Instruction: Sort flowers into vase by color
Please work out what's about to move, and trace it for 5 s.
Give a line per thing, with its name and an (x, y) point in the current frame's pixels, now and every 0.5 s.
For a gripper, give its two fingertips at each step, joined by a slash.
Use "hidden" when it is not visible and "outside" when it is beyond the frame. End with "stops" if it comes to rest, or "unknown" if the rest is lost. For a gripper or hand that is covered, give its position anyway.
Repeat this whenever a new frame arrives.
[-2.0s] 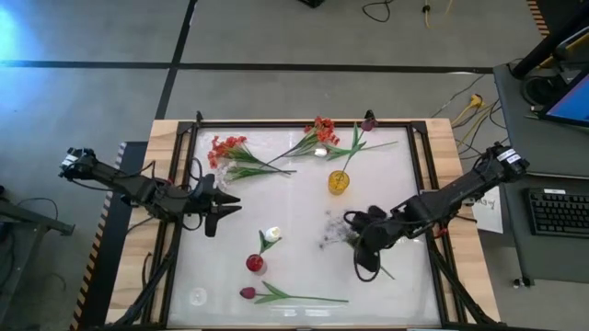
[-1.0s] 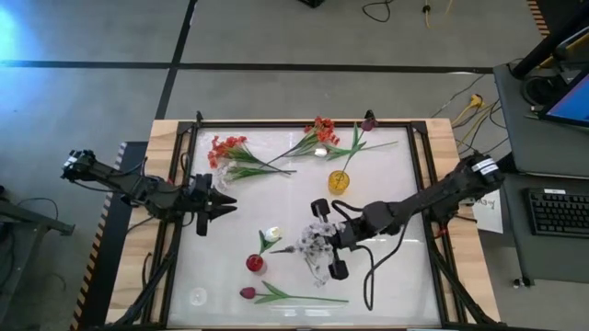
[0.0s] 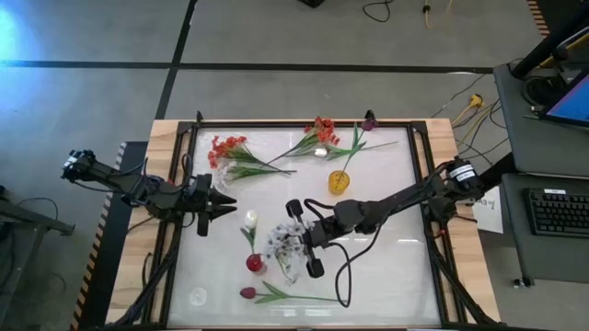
white flower bunch: (284, 248) (283, 247) (281, 247) (278, 244) (275, 241) (277, 238) (278, 239) (264, 241) stops
robot's left gripper: (236, 202)/(237, 208) (237, 202)/(237, 208) (237, 202)/(237, 208) (236, 196)/(237, 202) (236, 195)/(237, 201) (236, 195)/(237, 201) (236, 195)/(237, 201) (236, 195)/(237, 201) (231, 190)/(232, 196) (226, 181)/(228, 187) (224, 166)/(226, 172)
robot's right gripper: (272, 251)/(271, 250) (271, 251)/(271, 250) (271, 251)/(270, 250) (269, 246)/(268, 245) (268, 245)/(268, 244) (269, 249)/(267, 241) (270, 253)/(266, 235) (276, 257)/(270, 232) (289, 245)/(286, 220) (302, 219)/(303, 197) (311, 204)/(313, 182)

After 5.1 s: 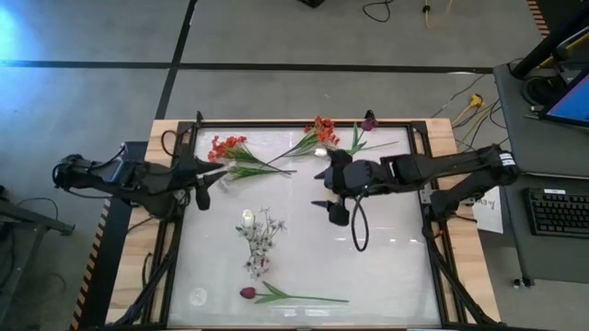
red flower bunch: (311, 139) (311, 139) (311, 139) (311, 139) (311, 139) (311, 139) (311, 139) (311, 139) (311, 139) (311, 139) (306, 120)
robot's left gripper: (225, 166)/(227, 171) (235, 155)/(236, 157) (233, 161)/(234, 164) (237, 157)/(238, 159) (246, 153)/(247, 155) (265, 141)/(266, 146) (273, 139)/(275, 149) (278, 144)/(279, 153) (280, 149)/(282, 157) (281, 153)/(282, 157) (282, 153)/(282, 153)
robot's right gripper: (312, 201)/(314, 178) (323, 182)/(326, 160) (325, 184)/(328, 162) (325, 184)/(328, 163) (327, 183)/(334, 165) (326, 181)/(333, 163) (323, 174)/(328, 155) (322, 173)/(327, 152) (322, 173)/(327, 152) (322, 173)/(326, 152) (317, 177)/(322, 156)

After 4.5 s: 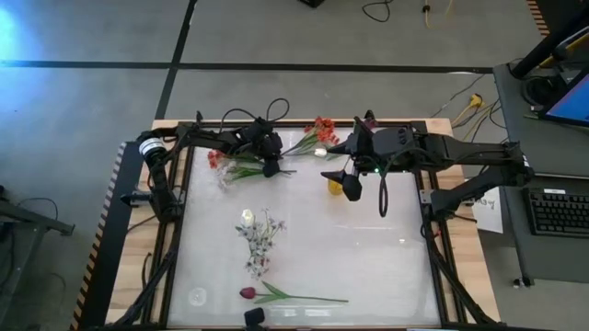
red flower bunch: (311, 139) (306, 119) (300, 99) (294, 79) (298, 91) (302, 102) (311, 115) (312, 123) (321, 119) (336, 120) (340, 131)
robot's left gripper: (281, 153)/(282, 157) (282, 153)/(282, 153) (277, 131)/(277, 131) (257, 107)/(257, 107) (254, 116)/(254, 116) (262, 136)/(262, 136) (270, 140)/(270, 140) (270, 141)/(270, 141) (260, 129)/(260, 142) (239, 129)/(243, 142) (236, 136)/(240, 149)
robot's right gripper: (321, 174)/(326, 153) (317, 177)/(322, 156) (318, 177)/(322, 155) (317, 176)/(320, 153) (292, 177)/(296, 153) (279, 157)/(286, 132) (268, 153)/(271, 128) (270, 137)/(271, 132) (296, 108)/(296, 108) (316, 143)/(316, 143) (334, 155)/(334, 154)

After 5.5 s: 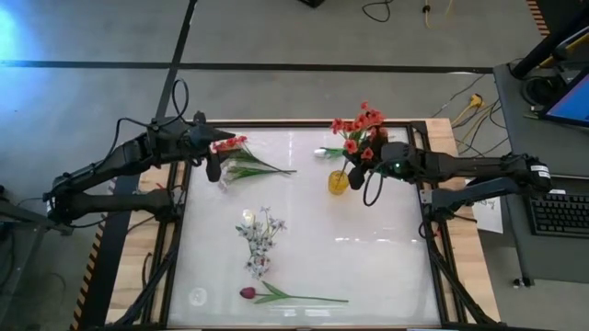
robot's left gripper: (236, 136)/(240, 149) (236, 136)/(240, 149) (236, 136)/(240, 149) (236, 138)/(241, 150) (237, 137)/(241, 150) (239, 138)/(243, 150) (239, 133)/(244, 145) (232, 149)/(235, 159) (223, 159)/(226, 168) (215, 159)/(217, 168) (214, 164)/(217, 172)
robot's right gripper: (342, 152)/(342, 152) (342, 153)/(342, 153) (341, 151)/(341, 151) (340, 153)/(341, 153) (340, 156)/(343, 152) (338, 163)/(344, 153) (343, 175)/(351, 165) (354, 196)/(362, 187) (363, 198)/(370, 189) (366, 200)/(372, 191) (377, 231)/(383, 221)

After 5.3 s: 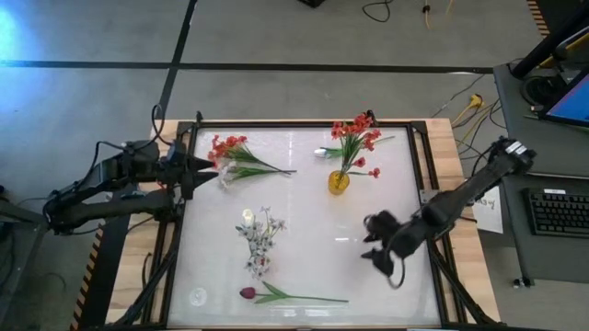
dark red tulip: (283, 295) (283, 295) (283, 295) (283, 295) (283, 295) (283, 295) (287, 295) (284, 303) (303, 220) (310, 194) (318, 169)
robot's left gripper: (216, 165)/(219, 174) (215, 161)/(217, 171) (216, 160)/(218, 169) (216, 160)/(218, 169) (216, 160)/(218, 169) (216, 160)/(218, 169) (216, 160)/(218, 169) (216, 160)/(218, 169) (215, 155)/(218, 165) (215, 151)/(217, 160) (220, 144)/(222, 154)
robot's right gripper: (360, 259)/(362, 245) (329, 284)/(330, 269) (305, 302)/(304, 286) (293, 302)/(293, 287) (287, 309)/(285, 294) (286, 298)/(285, 293) (290, 298)/(290, 298) (292, 297)/(292, 297) (305, 219)/(305, 218) (318, 165)/(318, 165) (324, 153)/(324, 153)

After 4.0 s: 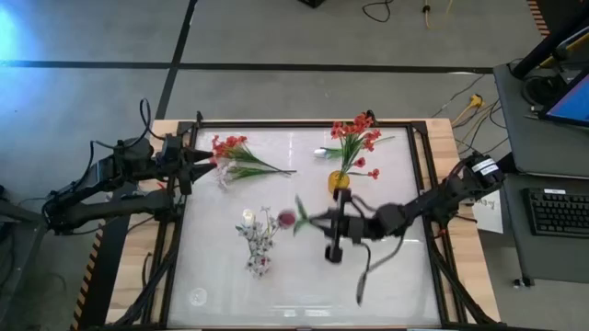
dark red tulip: (303, 220) (310, 194) (318, 169) (326, 143) (309, 146) (293, 148) (281, 150) (285, 148) (290, 144) (296, 140) (301, 137)
robot's left gripper: (215, 155)/(218, 165) (215, 151)/(217, 160) (220, 144)/(222, 154) (231, 140)/(234, 152) (250, 150)/(248, 166) (281, 159)/(277, 177) (304, 162)/(301, 177) (295, 166)/(295, 167) (290, 165)/(290, 165) (292, 165)/(292, 165) (283, 159)/(282, 172)
robot's right gripper: (305, 219)/(305, 218) (318, 165)/(318, 165) (324, 153)/(324, 153) (324, 152)/(325, 152) (311, 171)/(311, 171) (290, 166)/(290, 166) (284, 156)/(284, 155) (283, 151)/(284, 150) (284, 155)/(288, 145) (285, 153)/(285, 153) (297, 145)/(297, 145)

